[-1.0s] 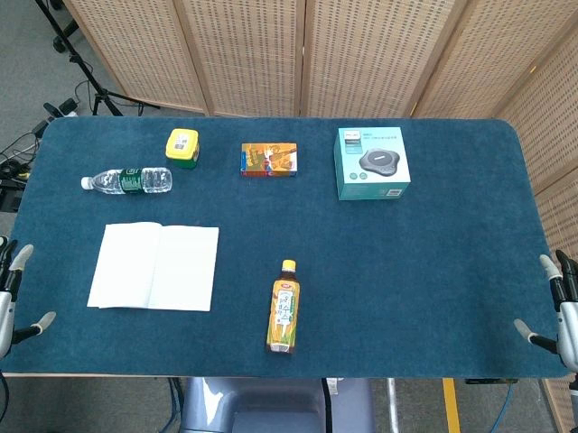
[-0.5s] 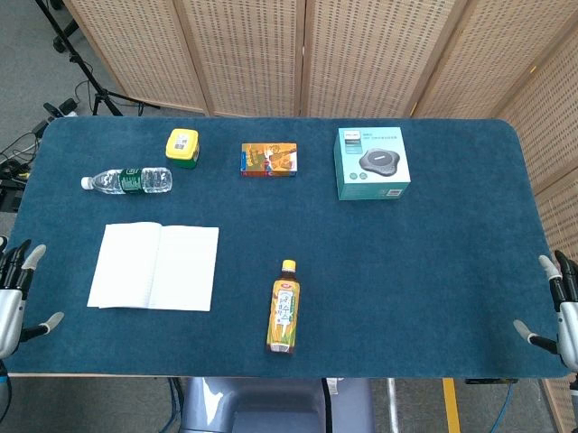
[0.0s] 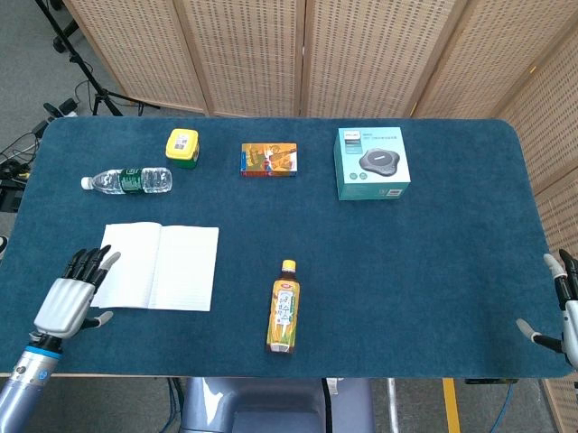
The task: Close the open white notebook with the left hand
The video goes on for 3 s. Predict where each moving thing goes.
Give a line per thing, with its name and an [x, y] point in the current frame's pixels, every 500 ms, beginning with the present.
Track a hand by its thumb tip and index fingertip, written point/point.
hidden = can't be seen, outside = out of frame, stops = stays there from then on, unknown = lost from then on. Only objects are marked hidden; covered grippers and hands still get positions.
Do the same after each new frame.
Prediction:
white notebook: [154, 267] [154, 267] [155, 266] [156, 264] [157, 260] [172, 252] [188, 256]
left hand: [111, 313]/[118, 253] [124, 316]/[136, 259] [120, 312]/[132, 257] [117, 303]/[127, 254] [114, 294]/[124, 250] [133, 285]/[165, 261] [156, 288]/[195, 272]

